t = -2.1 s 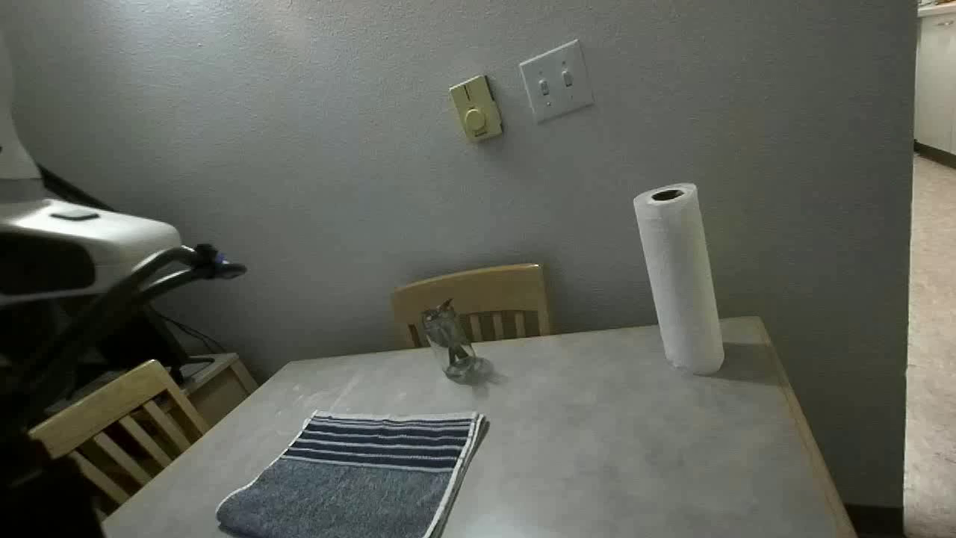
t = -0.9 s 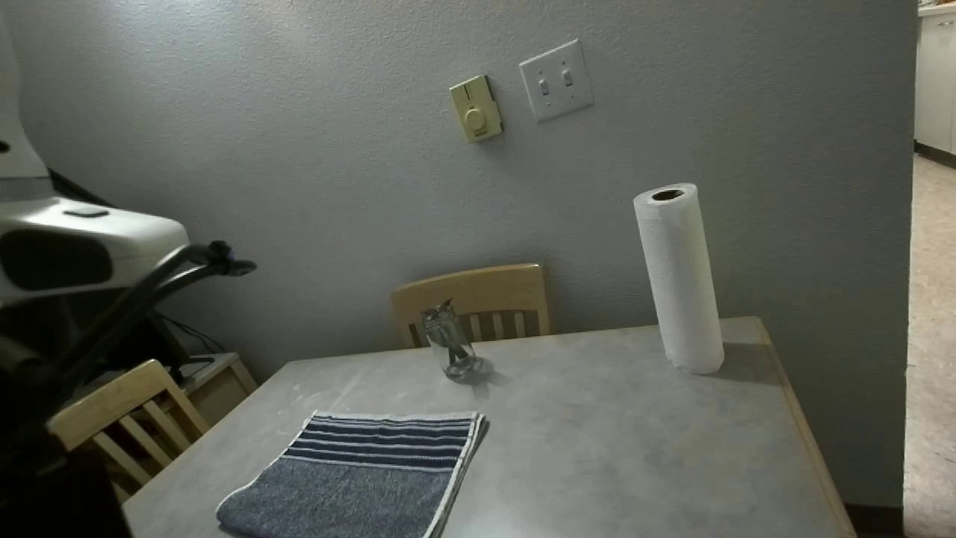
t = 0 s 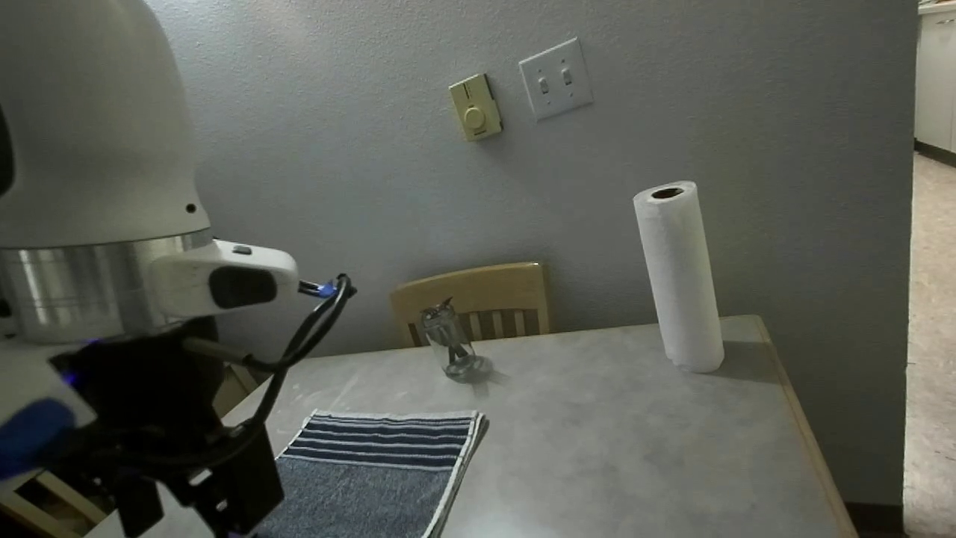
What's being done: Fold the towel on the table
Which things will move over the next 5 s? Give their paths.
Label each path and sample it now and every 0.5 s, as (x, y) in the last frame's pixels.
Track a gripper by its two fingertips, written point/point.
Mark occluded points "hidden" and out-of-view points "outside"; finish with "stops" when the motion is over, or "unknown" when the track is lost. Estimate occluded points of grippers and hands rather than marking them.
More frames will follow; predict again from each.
gripper: outside (259, 493)/(191, 477) (275, 456)/(213, 451) (272, 438)/(213, 437) (287, 410)/(238, 414) (290, 409)/(241, 413) (272, 428)/(228, 428) (264, 433)/(223, 433) (229, 439)/(201, 439) (228, 451)/(203, 453) (230, 468)/(208, 480)

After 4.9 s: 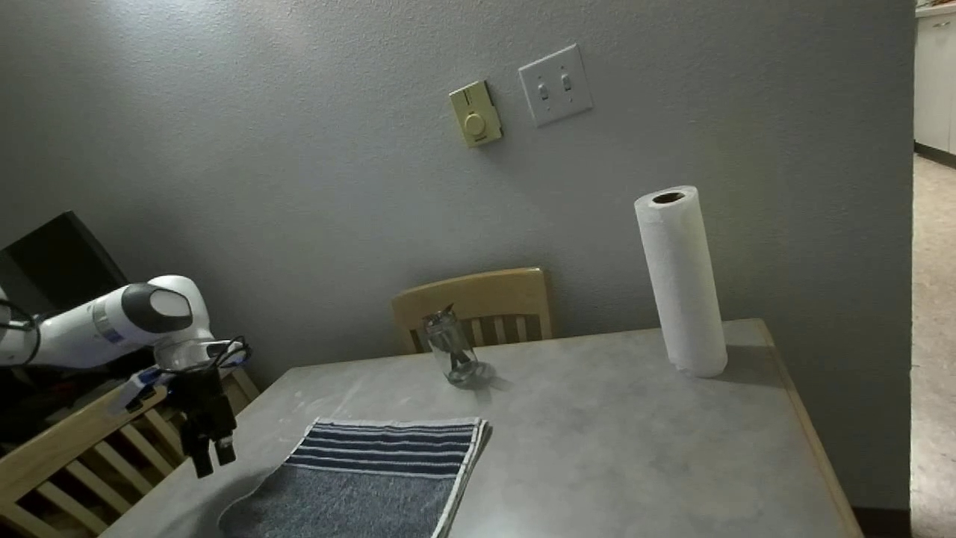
gripper: (229, 464)/(207, 475) (250, 476)/(230, 500) (257, 472)/(237, 497) (274, 472)/(259, 494) (277, 466)/(264, 486) (293, 444)/(278, 459) (310, 438)/(292, 449) (291, 452)/(281, 465) (279, 460)/(273, 474) (284, 459)/(278, 472) (288, 461)/(282, 472)

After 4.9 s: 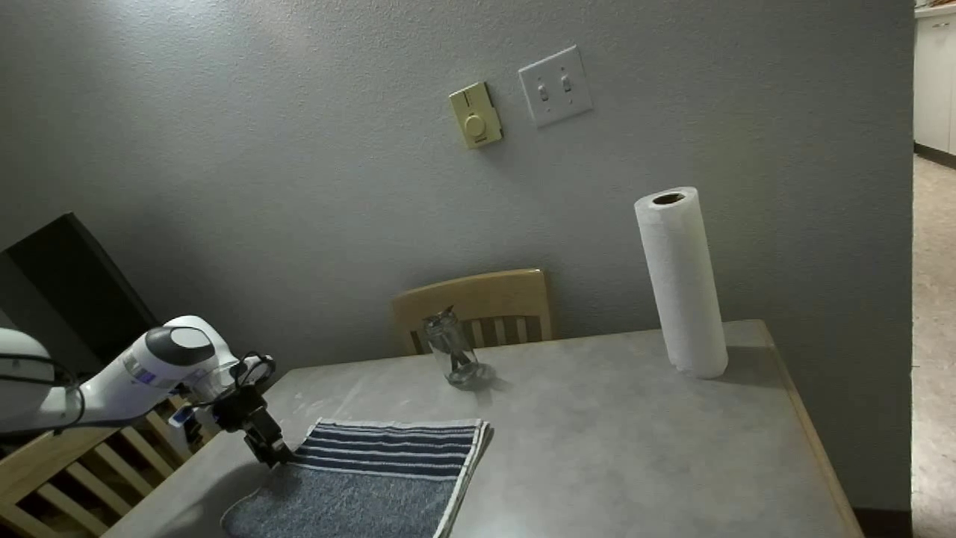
gripper: (288, 461)/(282, 472) (287, 461)/(282, 472) (287, 451)/(281, 461) (295, 444)/(286, 451) (305, 448)/(290, 452) (295, 463)/(283, 469) (291, 470)/(280, 476) (287, 475)/(279, 481) (279, 485)/(276, 487) stops

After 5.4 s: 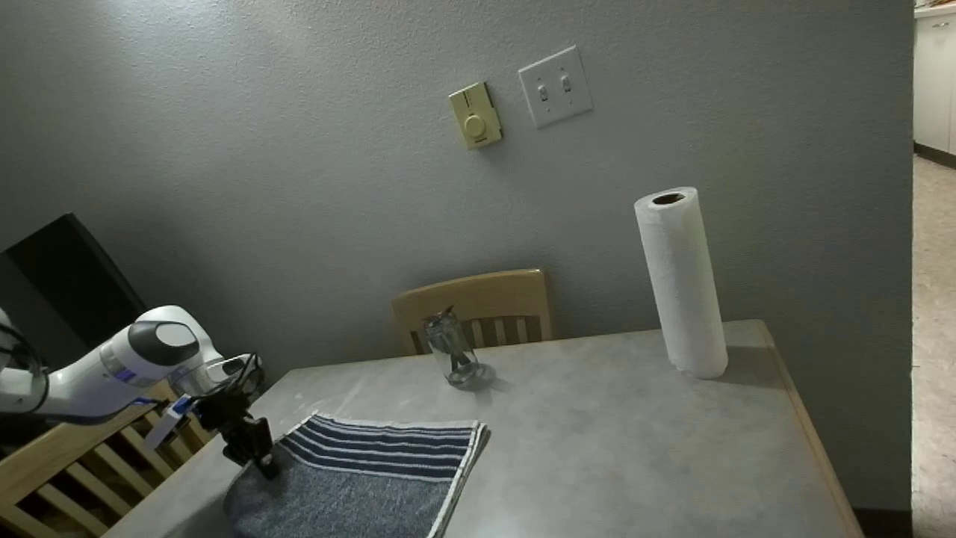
blue striped towel: (356, 483) (349, 480) (349, 477) (347, 476) (336, 471) stops
gripper: (273, 475)/(271, 476) (267, 459)/(265, 460) (280, 444)/(278, 445) (286, 445)/(283, 446) (262, 442)/(259, 443) (256, 429)/(252, 431) (267, 435)/(263, 437) (266, 436)/(263, 437) (266, 436)/(263, 437) (265, 435)/(262, 437) (273, 425)/(269, 426)

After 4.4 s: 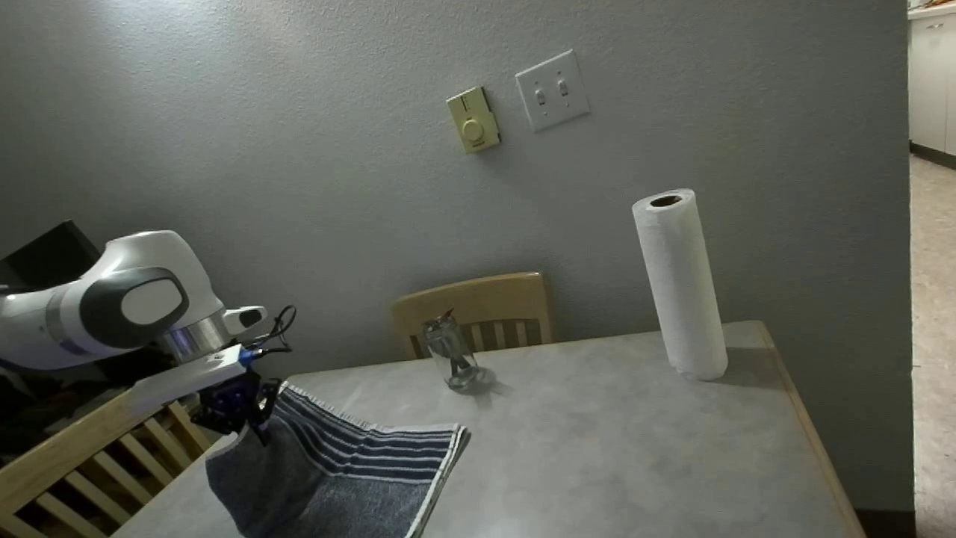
blue striped towel: (327, 471) (330, 469) (340, 471) (348, 474) (351, 479) (353, 483) (364, 484) (370, 483) (378, 483) (386, 486) (391, 487)
gripper: (266, 436)/(262, 437) (269, 427)/(265, 429) (287, 424)/(283, 424) (302, 434)/(297, 434) (309, 447)/(305, 447) (310, 462)/(305, 462) (328, 479)/(323, 480) (332, 472)/(327, 474) (340, 469)/(336, 471) (380, 476)/(375, 478) (409, 470)/(370, 482)

